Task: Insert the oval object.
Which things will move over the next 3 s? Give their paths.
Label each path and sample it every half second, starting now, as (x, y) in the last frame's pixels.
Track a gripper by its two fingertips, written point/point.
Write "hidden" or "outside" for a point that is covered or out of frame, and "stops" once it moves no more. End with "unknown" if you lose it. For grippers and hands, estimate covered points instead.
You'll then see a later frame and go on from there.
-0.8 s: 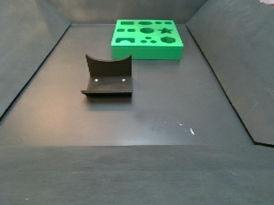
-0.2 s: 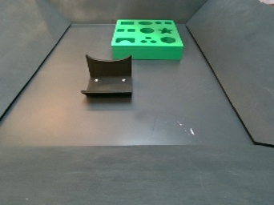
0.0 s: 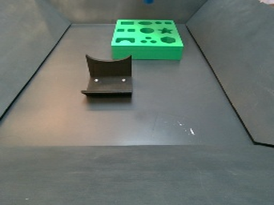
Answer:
blue oval peg: (149, 1) (149, 6) (148, 8) (147, 9) (146, 10) (145, 11) (144, 12)
robot gripper: outside outside outside (149, 3)/(148, 1) (147, 6)/(147, 3) (145, 8)/(145, 5) (143, 10)/(143, 7)

